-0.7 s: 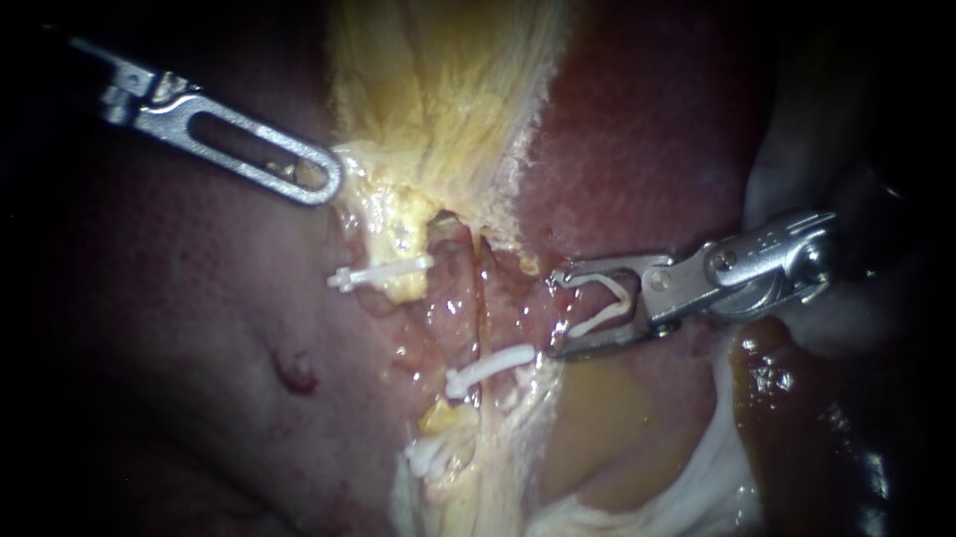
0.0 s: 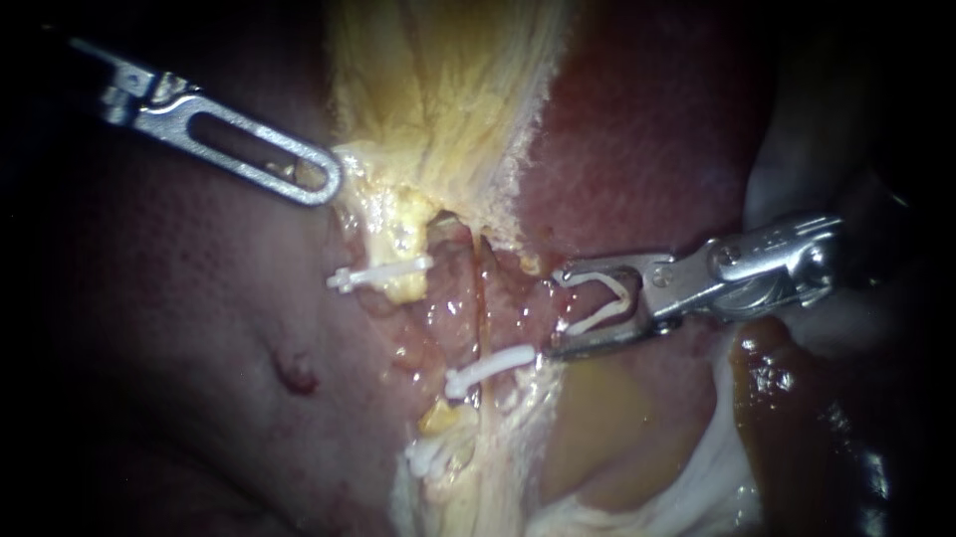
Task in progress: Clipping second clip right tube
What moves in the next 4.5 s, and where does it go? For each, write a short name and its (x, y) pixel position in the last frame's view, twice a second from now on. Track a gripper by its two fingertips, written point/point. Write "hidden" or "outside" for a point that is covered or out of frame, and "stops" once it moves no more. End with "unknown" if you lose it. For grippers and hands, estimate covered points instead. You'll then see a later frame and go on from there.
white surgical clip: (593, 304) (578, 311) (561, 319) (538, 331) (515, 344) (494, 358) (486, 380) (481, 394) (482, 385) (484, 376)
closed white surgical clip: (490, 370) (490, 370) (490, 370) (489, 371) (489, 372) (487, 375) (482, 387) (481, 400) (486, 403) (490, 405)
right gripper: (556, 274)/(545, 354) (537, 283)/(528, 360) (517, 292)/(509, 368) (493, 304)/(487, 380) (470, 317)/(465, 392) (448, 331)/(447, 406) (436, 355)/(447, 429) (427, 375)/(446, 445) (426, 377)/(441, 423) (426, 379)/(436, 401)

